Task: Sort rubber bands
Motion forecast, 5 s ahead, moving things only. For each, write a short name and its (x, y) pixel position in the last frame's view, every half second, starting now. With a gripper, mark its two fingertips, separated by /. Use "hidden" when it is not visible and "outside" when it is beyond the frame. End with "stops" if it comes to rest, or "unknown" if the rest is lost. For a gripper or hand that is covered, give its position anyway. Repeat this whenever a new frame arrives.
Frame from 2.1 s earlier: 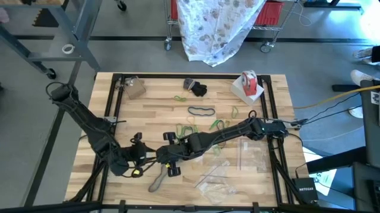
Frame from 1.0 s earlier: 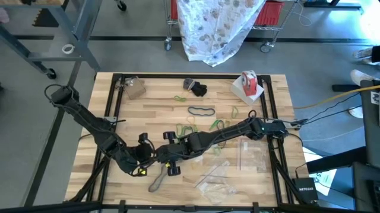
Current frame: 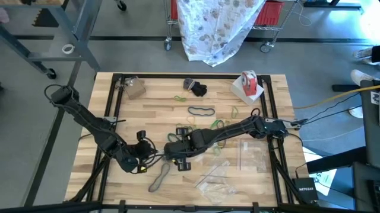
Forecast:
zip bag with dark bands: (159, 154) (158, 155) (158, 155) (158, 155) (158, 155) (159, 155) (160, 155) (162, 156) (157, 144) (150, 128) (147, 120)
robot's left gripper: (157, 152)/(157, 152) (155, 152)/(155, 152) (156, 152)/(156, 152) (156, 152)/(156, 152) (156, 152)/(156, 152) (156, 152)/(156, 152) (156, 152)/(156, 152) (156, 153)/(156, 153) (155, 150)/(155, 150) (138, 127)/(138, 127) (132, 120)/(132, 121)
robot's right gripper: (178, 152)/(178, 151) (196, 151)/(196, 151) (173, 156)/(173, 155) (170, 150)/(170, 149) (171, 152)/(171, 148) (170, 151)/(170, 148) (172, 147)/(172, 147) (185, 142)/(185, 142) (188, 150)/(188, 150) (195, 143)/(195, 143) (200, 127)/(200, 127)

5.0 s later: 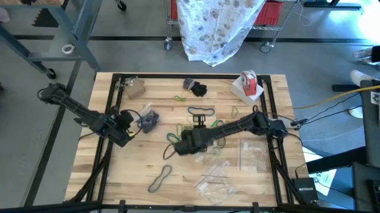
clear zip bag: (205, 156) (205, 156) (205, 156) (205, 156) (205, 156) (205, 156) (204, 155) (197, 151) (193, 149) (189, 147) (185, 147)
blue-grey rubber band: (188, 141) (188, 141) (188, 141) (188, 141) (188, 141) (188, 140) (186, 136) (184, 136) (183, 135) (181, 134) (179, 133)
small light green rubber band: (216, 149) (216, 149) (216, 149) (216, 149) (215, 147) (214, 145) (209, 143) stops
robot's left gripper: (132, 120)/(132, 121) (134, 124)/(137, 129) (158, 128)/(159, 134) (185, 152)/(185, 159) (201, 157)/(200, 164) (184, 146)/(183, 152) (184, 145)/(183, 152) (179, 145)/(178, 152) (172, 138)/(171, 145) (182, 146)/(182, 152) (173, 146)/(173, 153)
robot's right gripper: (200, 127)/(200, 127) (203, 125)/(203, 125) (219, 149)/(219, 149) (220, 160)/(220, 160) (219, 158)/(219, 157) (221, 161)/(221, 161) (207, 156)/(207, 156) (205, 156)/(205, 156) (208, 161)/(208, 161) (200, 153)/(200, 153) (196, 158)/(196, 157)

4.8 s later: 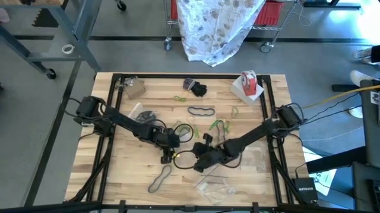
clear zip bag: (187, 146) (183, 147) (183, 149) (185, 150) (189, 154) (191, 157) stops
blue-grey rubber band: (180, 134) (177, 133) (167, 140) stops
robot's left gripper: (176, 147)/(175, 154) (166, 142)/(166, 149) (183, 136)/(183, 142) (187, 145)/(187, 151) (189, 147)/(189, 147) (189, 152)/(189, 152) (190, 151)/(190, 151) (190, 151)/(190, 151) (191, 144)/(191, 147) stops
robot's right gripper: (191, 151)/(191, 150) (198, 165)/(198, 165) (198, 164)/(198, 164) (197, 163)/(197, 163) (200, 163)/(200, 163) (197, 150)/(197, 148) (192, 152)/(193, 148) (192, 147)/(192, 147) stops

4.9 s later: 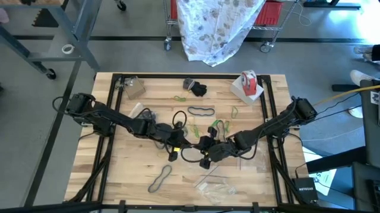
clear zip bag: (192, 159) (192, 159) (191, 159) (189, 159) (189, 159) (189, 153) (190, 150) (188, 154) stops
robot's left gripper: (192, 146)/(192, 147) (189, 147)/(189, 147) (189, 147)/(189, 148) (189, 147)/(189, 148) (189, 147)/(189, 148) (190, 146)/(190, 147) (187, 148)/(187, 149) (180, 153)/(180, 153) (183, 153)/(183, 154) (186, 152)/(186, 153) (186, 150)/(186, 151)
robot's right gripper: (194, 146)/(194, 146) (194, 145)/(194, 145) (193, 148)/(193, 147) (190, 147)/(191, 143) (191, 147)/(192, 143) (192, 142)/(192, 142) (193, 136)/(193, 136) (194, 134)/(194, 134) (194, 148)/(195, 143) (191, 149)/(192, 143) (190, 144)/(190, 143)

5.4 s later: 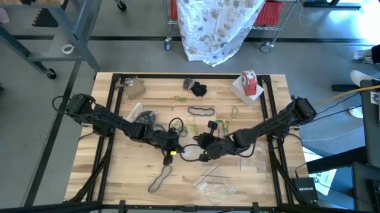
clear zip bag: (191, 152) (183, 146) (176, 140) (171, 136) (172, 136) (173, 137) (174, 137) (175, 138) (178, 141) stops
robot's left gripper: (184, 153)/(184, 154) (179, 154)/(179, 155) (174, 140)/(174, 140) (170, 127)/(170, 128) (170, 131)/(170, 132) (173, 132)/(173, 133) (173, 132)/(173, 133) (175, 133)/(175, 134) (174, 140)/(174, 143) (179, 130)/(179, 137) (184, 135)/(184, 141)
robot's right gripper: (194, 136)/(194, 136) (194, 138)/(194, 138) (192, 141)/(192, 139) (189, 140)/(190, 131) (191, 144)/(192, 135) (183, 139)/(183, 132) (185, 137)/(184, 131) (188, 144)/(186, 137) (187, 141)/(187, 141) stops

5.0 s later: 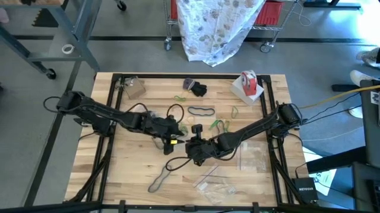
robot's left gripper: (184, 135)/(184, 141) (184, 132)/(184, 132) (177, 123)/(177, 123) (178, 131)/(178, 131) (181, 130)/(181, 130) (177, 137)/(177, 137) (177, 138)/(177, 138) stops
robot's right gripper: (186, 140)/(186, 140) (183, 143)/(183, 143) (179, 138)/(179, 138) (175, 148)/(175, 148) (175, 150)/(175, 150) (175, 148)/(176, 145) (195, 148)/(196, 142) (218, 149)/(219, 143) (218, 145)/(218, 143) (216, 143)/(216, 143) (202, 144)/(202, 144)

